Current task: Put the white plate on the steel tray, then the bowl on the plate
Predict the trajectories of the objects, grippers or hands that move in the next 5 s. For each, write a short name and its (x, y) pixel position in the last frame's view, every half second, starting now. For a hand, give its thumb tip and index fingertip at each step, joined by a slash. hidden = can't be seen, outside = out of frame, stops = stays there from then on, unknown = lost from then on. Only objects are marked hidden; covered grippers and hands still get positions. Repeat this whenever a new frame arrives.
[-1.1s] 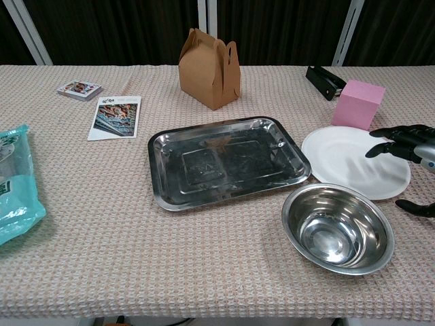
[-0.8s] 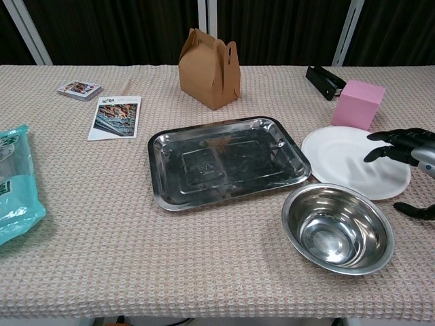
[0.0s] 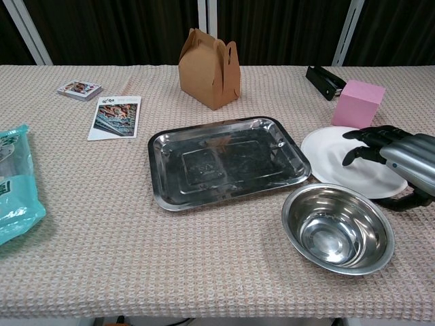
white plate: (355, 162) (353, 155) (357, 140) (318, 102) (251, 106) (218, 124) (217, 133) (220, 143) (222, 153) stops
black and silver robot hand: (373, 200)/(344, 164) (370, 185)/(359, 169) (371, 158)/(372, 151) (332, 115)/(333, 106) (266, 116)/(266, 106) (234, 133)/(232, 125) (232, 145)/(231, 138) (239, 160)/(223, 128) (256, 176)/(217, 113) (314, 190)/(262, 130) (391, 231)/(328, 184)

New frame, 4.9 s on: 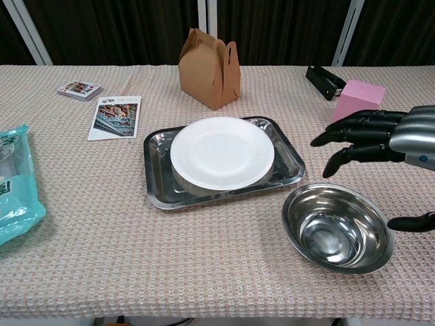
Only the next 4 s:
steel bowl: (337, 229) (337, 229) (336, 228) (329, 215) (300, 152) (243, 130) (229, 131) (223, 136) (221, 138)
black and silver robot hand: (389, 224)/(325, 176) (402, 258)/(342, 219) (384, 261)/(343, 236) (369, 253)/(356, 241) (326, 190)/(326, 181) (264, 158)/(264, 151) (248, 157)/(248, 150) (247, 156)/(228, 141) (345, 126)/(318, 66)

